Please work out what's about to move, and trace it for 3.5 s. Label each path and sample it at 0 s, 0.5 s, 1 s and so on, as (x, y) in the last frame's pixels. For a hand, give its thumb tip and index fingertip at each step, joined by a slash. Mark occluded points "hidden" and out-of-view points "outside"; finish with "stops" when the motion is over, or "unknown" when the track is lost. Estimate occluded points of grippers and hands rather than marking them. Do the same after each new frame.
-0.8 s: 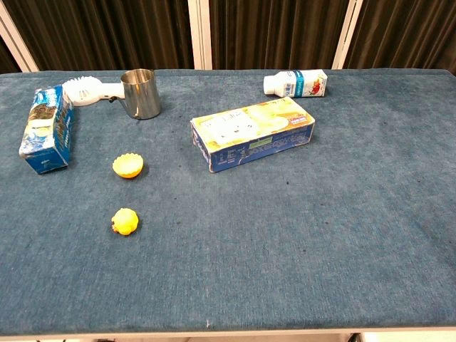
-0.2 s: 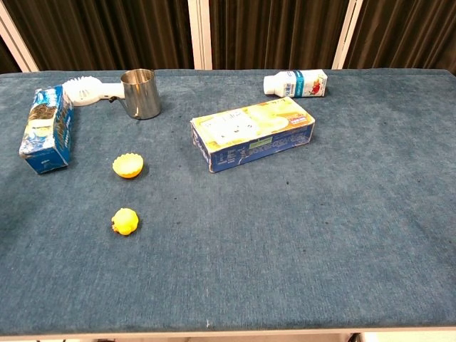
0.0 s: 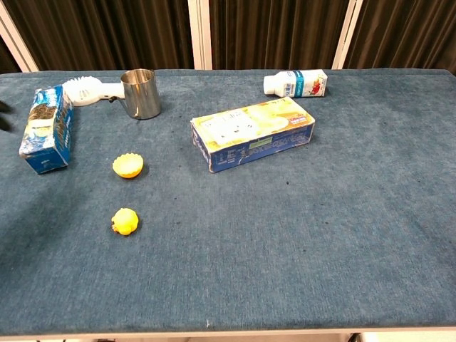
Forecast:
yellow rubber duck: (125, 222) (125, 222) (125, 222) (125, 217) (126, 187) (126, 152) (126, 161) (128, 162)
robot hand: (0, 182)/(12, 130) (78, 228)/(113, 182) (100, 230)/(125, 195) (118, 226)/(134, 201) (118, 195)/(130, 175) (116, 160)/(127, 141) (112, 162)/(124, 143) (102, 153)/(120, 122)

